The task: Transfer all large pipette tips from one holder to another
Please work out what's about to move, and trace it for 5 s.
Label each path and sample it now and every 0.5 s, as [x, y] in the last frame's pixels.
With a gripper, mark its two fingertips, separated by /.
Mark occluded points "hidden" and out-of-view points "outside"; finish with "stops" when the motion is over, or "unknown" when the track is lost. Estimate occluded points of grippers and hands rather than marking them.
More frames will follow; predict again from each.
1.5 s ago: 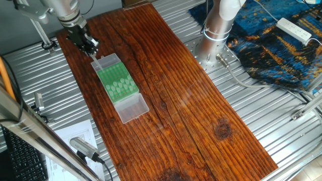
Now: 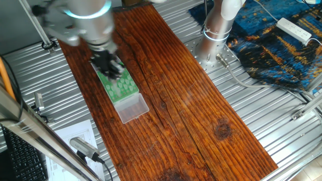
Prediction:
large clear pipette tip: [116, 88] [120, 84] [122, 83] [123, 83] [123, 84] [124, 85] [124, 90] [124, 93] stops
gripper: [113, 81]/[111, 79] [118, 78]/[116, 77] [120, 77]/[118, 76] [121, 76]/[119, 76] [122, 76]/[120, 75] [123, 78]/[121, 77] [123, 77]/[121, 77] [125, 78]/[120, 76] [126, 77]/[122, 75] [125, 73]/[125, 73] [117, 63]/[117, 63]

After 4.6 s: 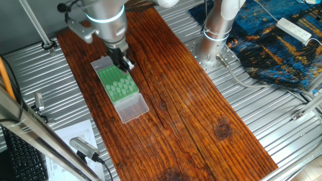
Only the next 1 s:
gripper: [124, 71]/[124, 71] [116, 61]/[116, 61] [114, 60]/[114, 60]

